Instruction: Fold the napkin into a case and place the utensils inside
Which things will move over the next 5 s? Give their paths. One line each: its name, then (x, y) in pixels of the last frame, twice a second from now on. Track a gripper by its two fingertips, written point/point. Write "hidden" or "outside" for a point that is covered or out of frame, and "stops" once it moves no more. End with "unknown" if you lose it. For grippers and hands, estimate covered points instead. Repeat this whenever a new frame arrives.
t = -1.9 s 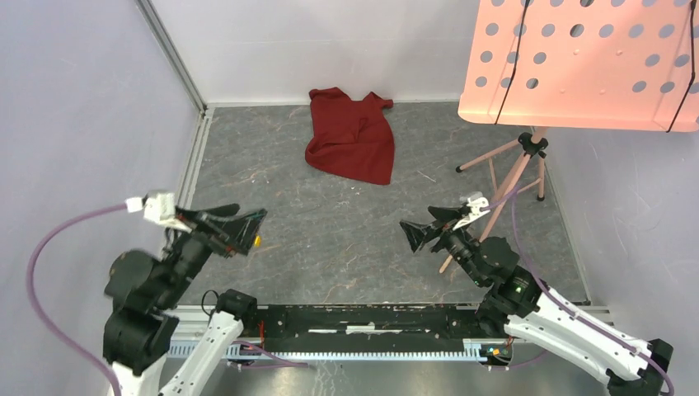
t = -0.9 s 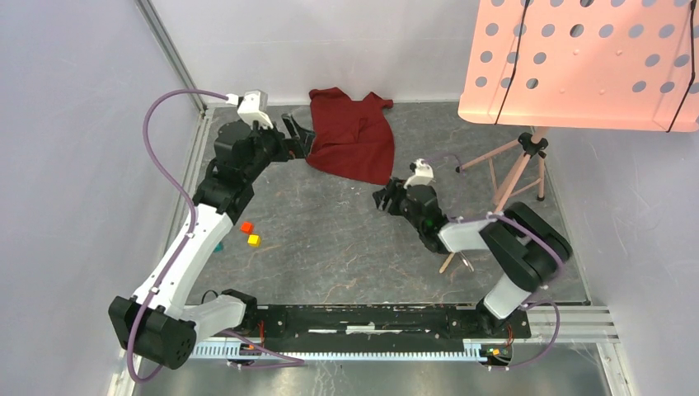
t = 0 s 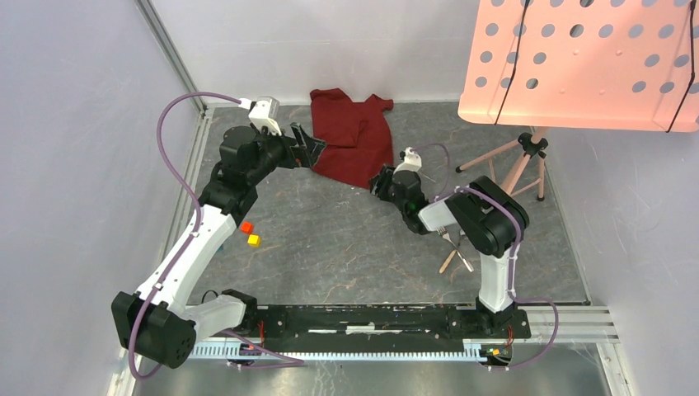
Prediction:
dark red cloth napkin: (352, 139) (361, 160) (363, 173) (363, 174) (363, 174) (362, 174) (361, 174) (360, 174) (360, 174) (359, 174) (355, 183)
robot's left gripper: (298, 140)/(324, 142) (293, 138)/(320, 140) (303, 156)/(331, 158) (306, 188)/(331, 188) (308, 164)/(332, 160) (302, 165)/(323, 160) (296, 167)/(310, 165) (296, 168)/(314, 167) (297, 168)/(313, 168) (295, 169)/(309, 169) (272, 193)/(285, 191)
robot's right gripper: (370, 180)/(382, 182) (369, 239)/(378, 236) (386, 257)/(396, 249) (388, 258)/(404, 246) (396, 251)/(413, 242) (393, 248)/(410, 241) (394, 241)/(409, 239) (393, 238)/(403, 240) (395, 252)/(409, 256) (401, 255)/(406, 257) (410, 252)/(410, 252)

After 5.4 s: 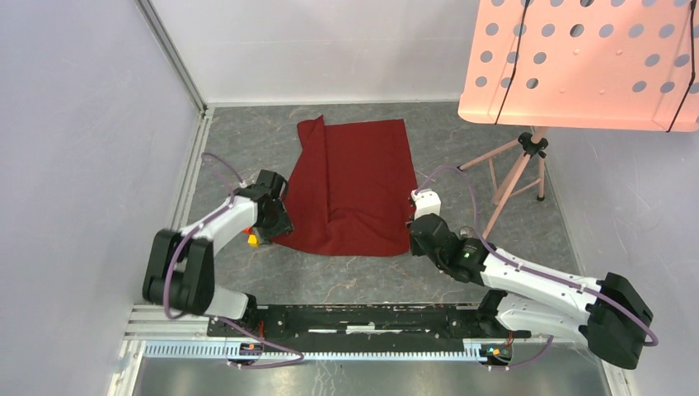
robot's left gripper: (272, 241)/(287, 234) (261, 245)/(279, 231) (260, 240)/(275, 225) (253, 237)/(265, 223) (258, 241)/(267, 232) (261, 254)/(261, 254) (269, 258)/(269, 258) (269, 257)/(269, 257) (269, 257)/(269, 257) (268, 258)/(268, 258) (269, 263)/(269, 263)
robot's right gripper: (411, 234)/(411, 234) (412, 238)/(412, 238) (409, 238)/(409, 238) (406, 238)/(406, 238) (403, 241)/(403, 241) (415, 246)/(415, 246) (417, 258)/(428, 258) (416, 254)/(430, 255) (419, 253)/(432, 256) (423, 249)/(423, 249) (435, 246)/(435, 246)

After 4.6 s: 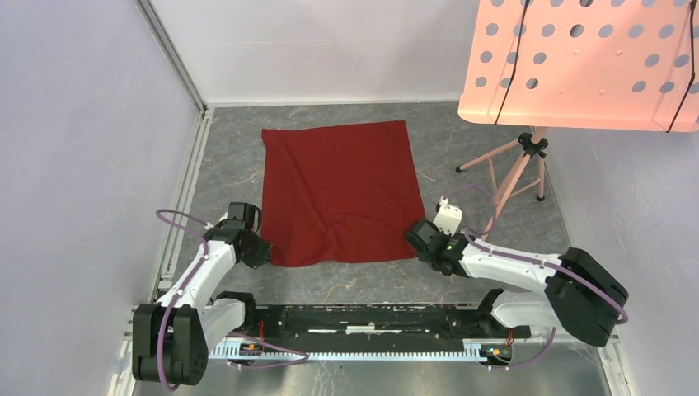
dark red cloth napkin: (342, 195) (344, 198) (344, 199) (344, 199) (344, 199) (343, 191) (334, 245) (334, 234) (344, 222) (343, 206) (339, 197)
robot's left gripper: (268, 258)/(268, 258) (266, 267)/(270, 263) (263, 272)/(272, 263) (261, 274)/(271, 263) (267, 268)/(271, 264) (276, 210)/(276, 210) (228, 177)/(228, 177) (266, 124)/(266, 124) (283, 136)/(283, 136) (269, 146)/(269, 146) (252, 131)/(252, 131)
robot's right gripper: (426, 249)/(426, 249) (436, 246)/(436, 246) (433, 245)/(433, 245) (432, 244)/(432, 244) (433, 243)/(433, 243) (417, 222)/(417, 222) (443, 209)/(443, 209) (436, 160)/(436, 160) (422, 146)/(422, 146) (417, 115)/(417, 115) (419, 153)/(419, 153)

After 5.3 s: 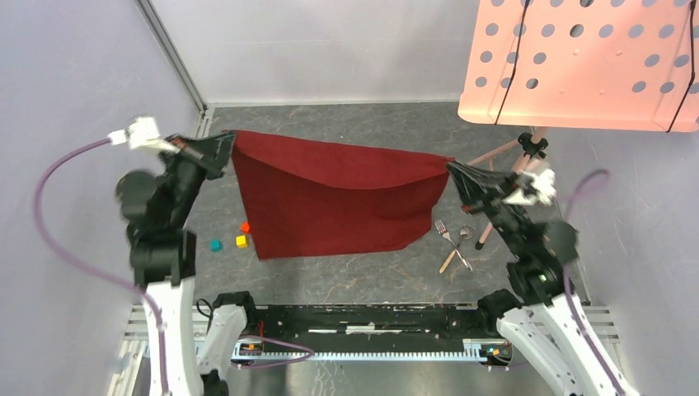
dark red cloth napkin: (336, 197) (333, 220) (336, 224) (355, 185) (357, 184) (357, 189) stops
robot's left gripper: (232, 130)/(232, 130) (157, 167)/(157, 167) (251, 121)/(251, 121) (277, 133)/(277, 133) (284, 178)/(284, 178) (290, 201)/(290, 201) (287, 218)/(287, 218) (279, 219)/(279, 219) (278, 220)/(278, 220) (278, 220)/(278, 220) (272, 222)/(277, 217)
robot's right gripper: (448, 159)/(448, 159) (502, 190)/(502, 190) (442, 152)/(442, 152) (430, 136)/(430, 136) (426, 161)/(426, 161) (440, 188)/(440, 188) (438, 212)/(438, 212) (434, 212)/(434, 212) stops

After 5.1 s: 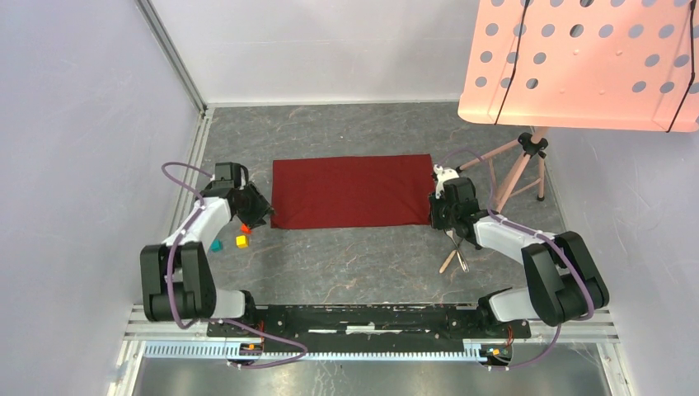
robot's left gripper: (266, 221)/(274, 213) (263, 213)/(282, 201) (271, 212)/(289, 202) (273, 214)/(291, 205) (271, 214)/(291, 205) (272, 213)/(291, 204) (274, 216)/(291, 207) (267, 216)/(286, 208) (276, 210)/(294, 198) (271, 213)/(290, 200) (287, 169)/(302, 155)
robot's right gripper: (429, 218)/(432, 218) (423, 214)/(440, 210) (419, 216)/(435, 211) (414, 218)/(427, 214) (413, 218)/(426, 214) (413, 218)/(426, 214) (413, 217)/(426, 213) (413, 218)/(426, 214) (409, 216)/(422, 213) (416, 218)/(433, 215) (395, 173)/(410, 171)

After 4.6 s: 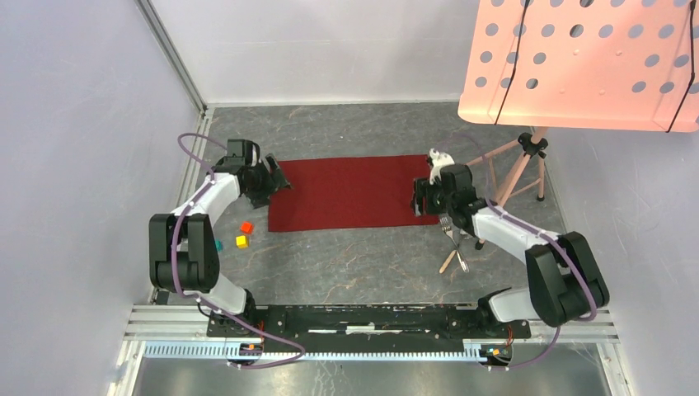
robot's left gripper: (273, 201)/(291, 187) (289, 168)/(303, 154) (281, 167)/(295, 153) (285, 159)/(298, 145) (278, 161)/(290, 146) (298, 164)/(314, 152) (330, 210)/(346, 202) (309, 225)/(327, 215) (305, 222)/(324, 214) (311, 223)/(329, 216) (311, 224)/(329, 217)
robot's right gripper: (412, 204)/(429, 200) (393, 168)/(408, 166) (405, 166)/(420, 165) (391, 151)/(405, 151) (406, 154)/(421, 154) (403, 176)/(423, 174) (400, 208)/(411, 206) (395, 221)/(410, 216) (412, 183)/(430, 181) (410, 184)/(424, 181) (412, 191)/(427, 187)

